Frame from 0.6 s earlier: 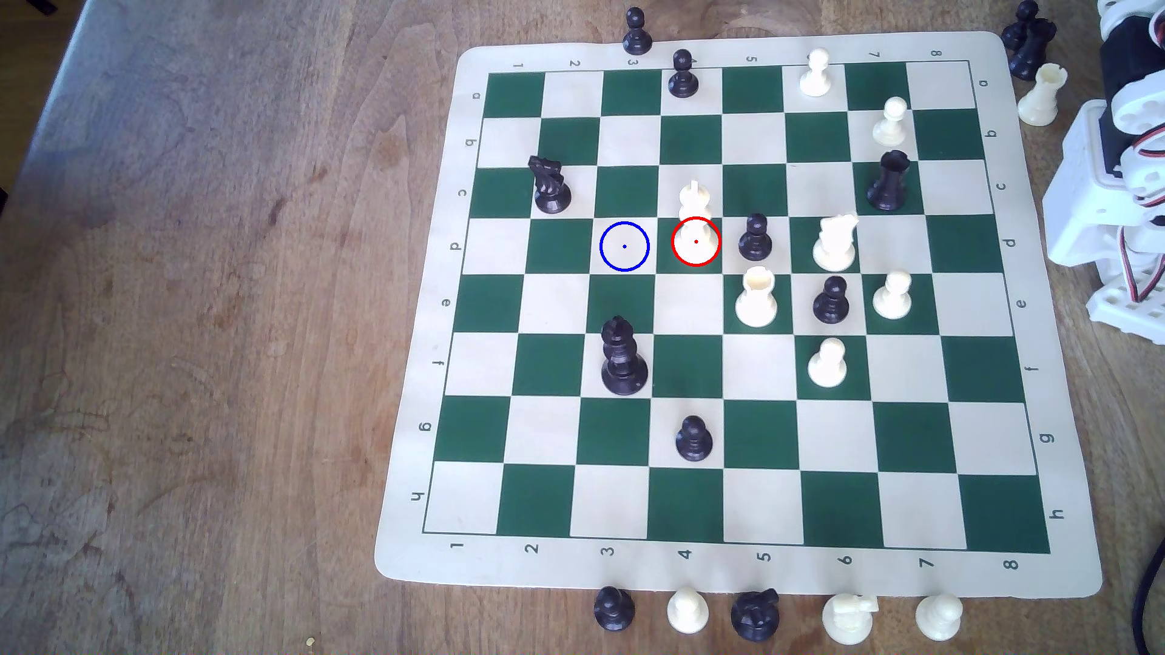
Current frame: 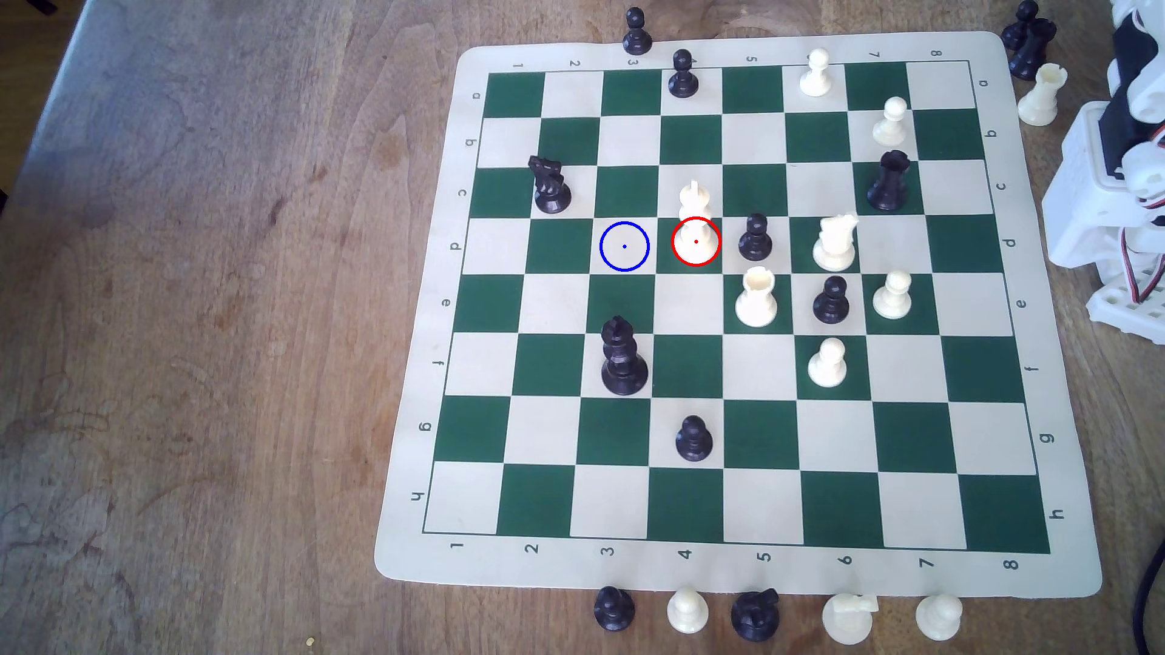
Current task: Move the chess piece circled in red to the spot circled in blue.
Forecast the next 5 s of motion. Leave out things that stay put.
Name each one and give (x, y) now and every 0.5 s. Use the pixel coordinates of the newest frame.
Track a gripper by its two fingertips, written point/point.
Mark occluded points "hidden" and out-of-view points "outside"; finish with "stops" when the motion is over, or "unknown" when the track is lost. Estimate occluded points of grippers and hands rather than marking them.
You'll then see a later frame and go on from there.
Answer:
white chess king: (695, 222) (695, 222) (695, 222) (695, 222) (695, 222) (695, 222) (695, 222) (695, 222) (695, 222) (693, 215) (683, 196)
gripper: outside outside outside (722, 99)/(734, 75) (690, 170)/(705, 144) (679, 188)/(695, 162) (685, 218)/(699, 192) (667, 220)/(680, 197) (676, 225)/(687, 202) (689, 226)/(694, 216) (691, 192)/(695, 182)

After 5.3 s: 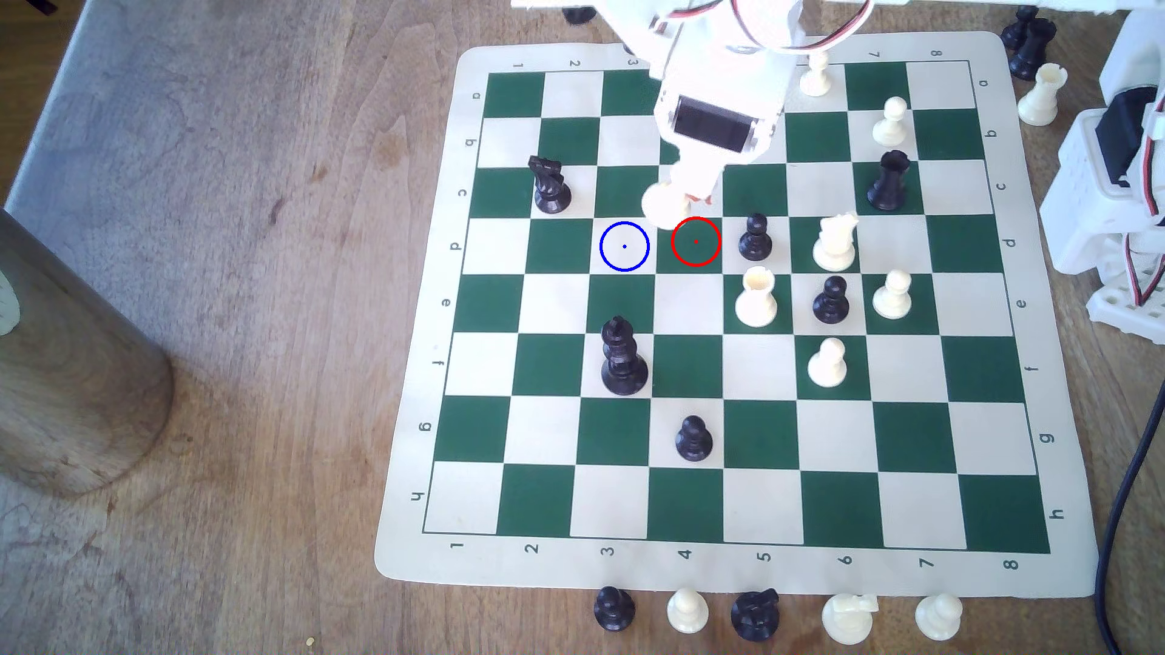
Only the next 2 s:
white chess king: (673, 186) (648, 203) (623, 220) stops
gripper: (693, 204)/(695, 193) (653, 223)/(654, 212) (634, 231)/(636, 220) (638, 238)/(639, 228) (642, 241)/(646, 213)

